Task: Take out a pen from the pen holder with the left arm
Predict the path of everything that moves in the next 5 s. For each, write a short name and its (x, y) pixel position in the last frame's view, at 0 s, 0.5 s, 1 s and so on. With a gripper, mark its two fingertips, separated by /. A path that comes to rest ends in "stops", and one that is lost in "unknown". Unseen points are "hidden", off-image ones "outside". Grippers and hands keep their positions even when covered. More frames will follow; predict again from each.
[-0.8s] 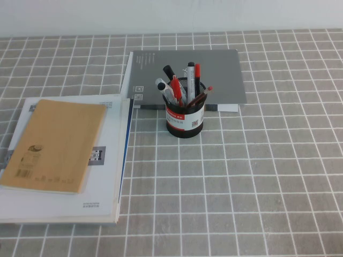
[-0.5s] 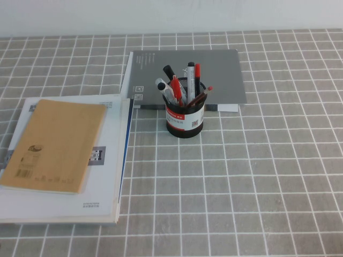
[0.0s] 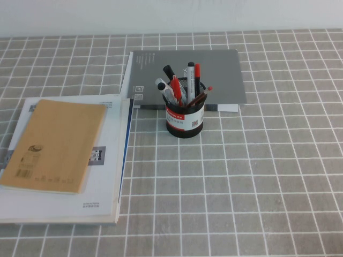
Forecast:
red pencil with eraser: (192, 104) (192, 104) (192, 104) (192, 104) (192, 104) (192, 104) (192, 104) (192, 104) (192, 92) (181, 69) (127, 61)
black robot gripper: outside outside (5, 152)/(15, 203) (54, 131)/(65, 176) (118, 104)/(132, 139) (168, 84)/(188, 109) (196, 82)/(215, 103) (204, 87)/(218, 103) (206, 72)/(217, 83) (193, 42)/(200, 47) (124, 16)/(131, 19)

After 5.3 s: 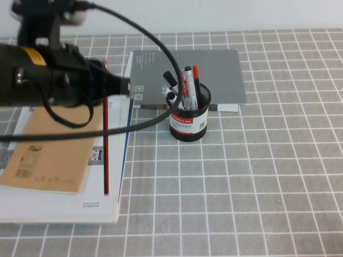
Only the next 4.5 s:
red pencil with eraser: (106, 127) (141, 181) (152, 180) (163, 184) stops
black robot gripper: (102, 65)/(107, 74) (153, 120)/(150, 138) (161, 122)/(158, 140) (144, 106)/(151, 125) (102, 99)/(117, 126) (74, 123)/(82, 162) outside outside outside outside

